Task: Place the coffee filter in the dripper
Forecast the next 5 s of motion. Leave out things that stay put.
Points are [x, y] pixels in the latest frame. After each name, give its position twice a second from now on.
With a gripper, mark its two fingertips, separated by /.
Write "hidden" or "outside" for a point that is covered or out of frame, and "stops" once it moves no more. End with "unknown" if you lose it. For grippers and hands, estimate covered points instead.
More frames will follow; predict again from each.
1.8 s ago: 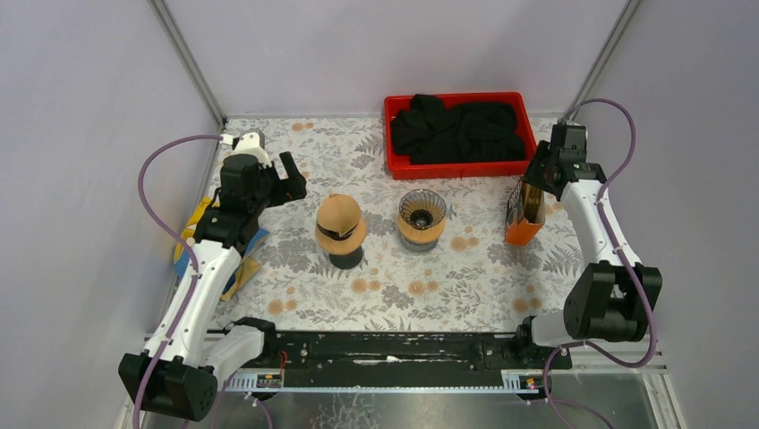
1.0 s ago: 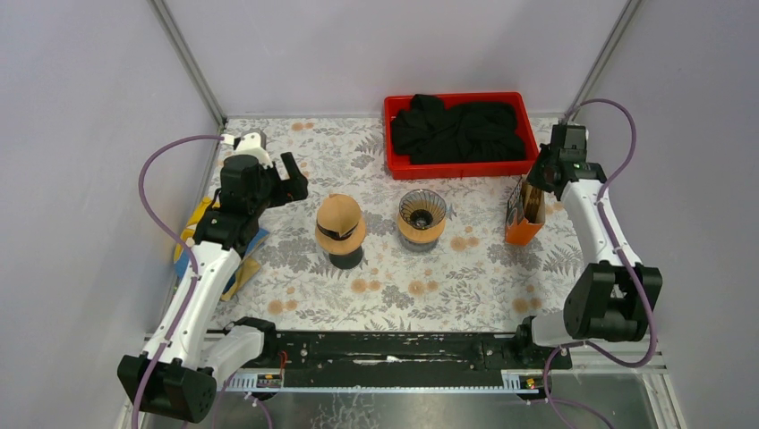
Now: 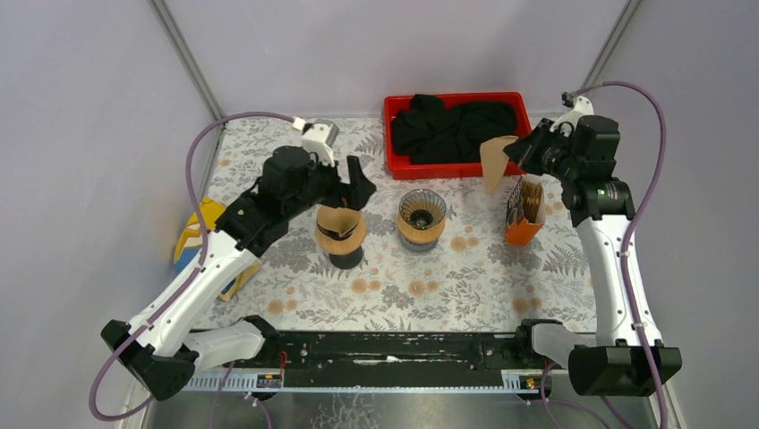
brown paper coffee filter: [496, 160] [446, 179] [427, 192] [416, 200] [409, 204] [407, 206] [406, 208] [399, 208] stops
robot's left gripper: [343, 179]/[376, 187] [373, 191]/[404, 203] [391, 164]/[414, 182] [400, 177]/[411, 190] [407, 190]/[410, 194] [402, 190]/[409, 201] [406, 199]/[407, 200] [396, 201]/[396, 201] stops
robot's right gripper: [506, 148]/[506, 148] [459, 166]/[459, 166] [438, 177]/[438, 177] [424, 187]/[424, 187] [420, 186]/[420, 186] [419, 189]/[419, 189] [418, 190]/[418, 190] [424, 198]/[427, 189] [426, 202]/[430, 192] [422, 208]/[424, 197] [419, 209]/[420, 198]

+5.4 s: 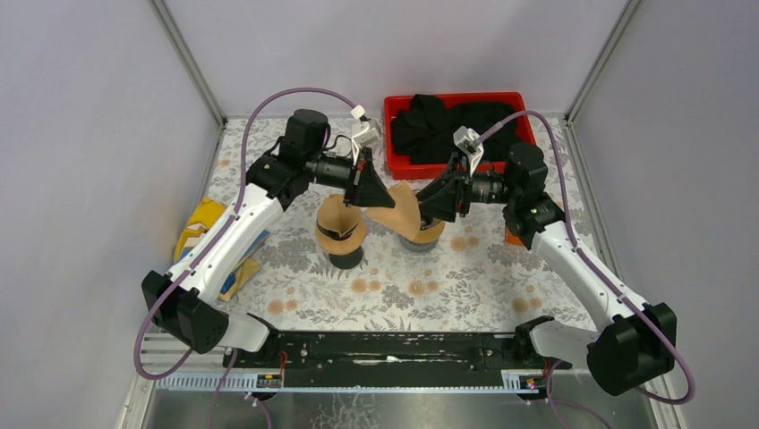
robot's right gripper: [413, 209]/[414, 197] [405, 210]/[406, 201] [411, 215]/[413, 205] [415, 204]/[420, 194] [419, 197]/[426, 185] [416, 197]/[423, 185] [415, 198]/[420, 185] [413, 198]/[419, 186] [417, 195]/[423, 183] [415, 201]/[420, 188] [414, 201]/[419, 189]

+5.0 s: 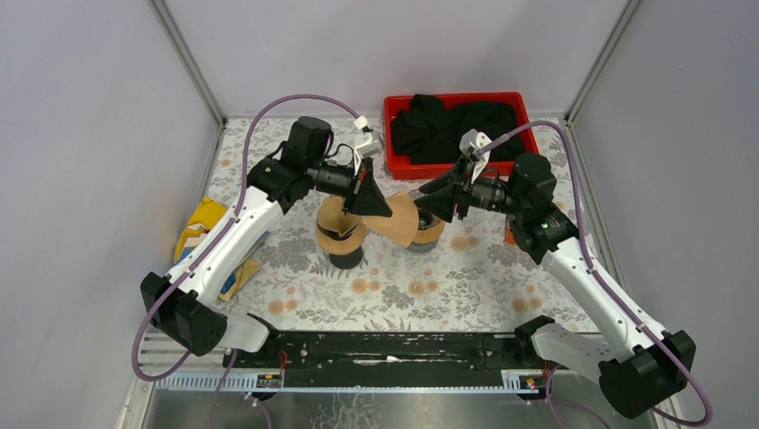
brown paper coffee filter: [395, 220] [396, 221] [399, 222] [402, 220] [405, 215] [408, 208] [413, 197] [422, 185] [429, 184] [435, 184] [435, 186]
robot's left gripper: [393, 212]/[393, 212] [394, 213]/[394, 213] [396, 215]/[396, 215] [399, 211]/[399, 211] [401, 208]/[401, 208] [400, 202]/[401, 207] [393, 185]/[401, 196] [379, 170]/[400, 178] [406, 191]/[431, 203] [418, 198]/[446, 210] [413, 194]/[438, 203]
robot's right gripper: [414, 201]/[419, 189] [411, 208]/[415, 195] [407, 206]/[408, 194] [403, 208]/[404, 198] [403, 209]/[403, 203] [408, 210]/[408, 210] [419, 197]/[419, 197] [435, 186]/[435, 186] [441, 187]/[441, 187] stops

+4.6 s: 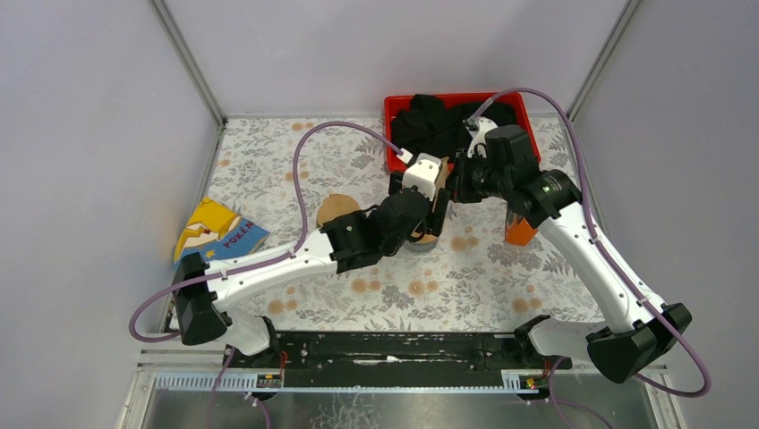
brown paper coffee filter: [435, 184] [435, 187] [434, 192] [431, 197] [429, 201] [428, 203] [426, 204] stops
robot's left gripper: [416, 196]/[443, 207] [413, 194]/[436, 202] [407, 192]/[431, 199] [405, 187]/[427, 193] [413, 194]/[414, 194] [417, 193]/[417, 193] [416, 194]/[416, 194] [413, 199]/[413, 199] [404, 198]/[410, 199] [395, 196]/[407, 199] [393, 204]/[405, 207]
robot's right gripper: [440, 190]/[440, 190] [438, 191]/[438, 191] [439, 196]/[439, 196] [434, 199]/[434, 199] [431, 205]/[431, 205] [438, 198]/[439, 198] [432, 195]/[444, 194] [435, 198]/[452, 197] [436, 200]/[456, 198] [434, 204]/[454, 201] [431, 205]/[451, 202]

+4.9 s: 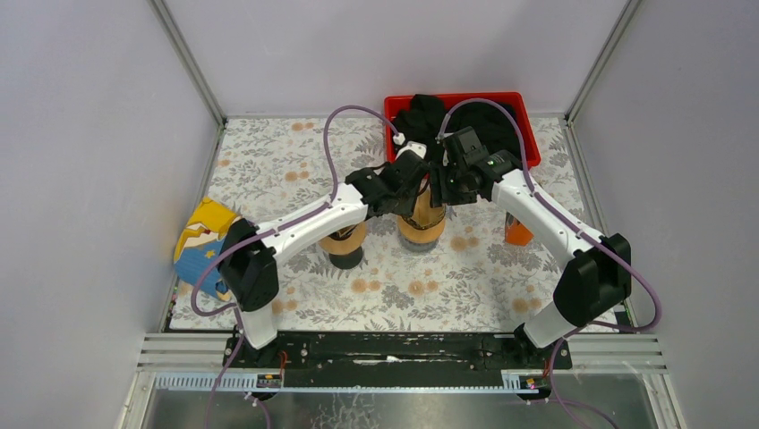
robot's right gripper: [432, 205]/[451, 202] [431, 206]/[453, 203] [431, 211]/[455, 207] [424, 205]/[452, 199] [418, 205]/[446, 201] [422, 208]/[449, 204] [418, 207]/[447, 203] [413, 217]/[442, 214] [424, 221]/[454, 217] stops

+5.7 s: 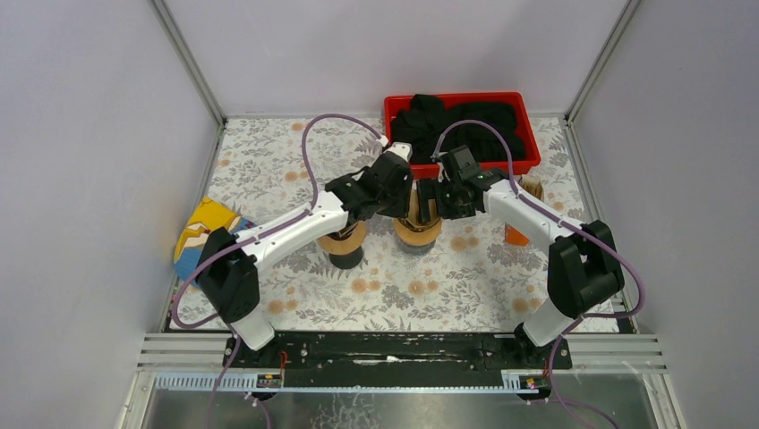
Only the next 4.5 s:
robot's right gripper: [420, 220]/[450, 217] [419, 216]/[449, 213] [424, 209]/[454, 206] [432, 208]/[462, 207] [431, 210]/[460, 209] [420, 208]/[446, 207] [421, 207]/[440, 205] [422, 207]/[435, 205] [420, 203]/[441, 199] [420, 201]/[443, 197]

